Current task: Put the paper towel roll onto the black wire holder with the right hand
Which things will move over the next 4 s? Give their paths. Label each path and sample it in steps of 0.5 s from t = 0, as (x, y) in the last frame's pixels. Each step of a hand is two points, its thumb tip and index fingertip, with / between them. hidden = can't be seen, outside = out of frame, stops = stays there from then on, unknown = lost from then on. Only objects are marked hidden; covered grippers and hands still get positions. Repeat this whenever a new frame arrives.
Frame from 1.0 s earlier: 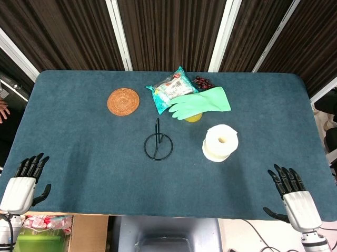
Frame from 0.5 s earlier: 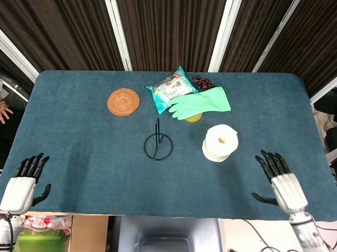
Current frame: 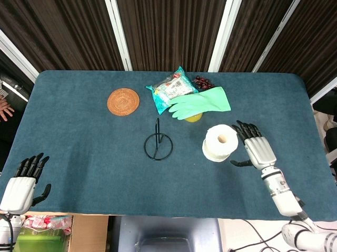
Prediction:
white paper towel roll: (220, 143) (220, 143) (220, 145) (219, 133) (195, 117) (169, 114) (158, 119) (157, 136) (160, 142)
right robot hand: (231, 161)/(232, 125) (223, 156)/(225, 123) (220, 155)/(221, 128) (220, 147)/(224, 116) (199, 135)/(205, 95) (170, 132)/(174, 92) (158, 135)/(161, 97) (164, 137)/(167, 93) (194, 163)/(193, 120)

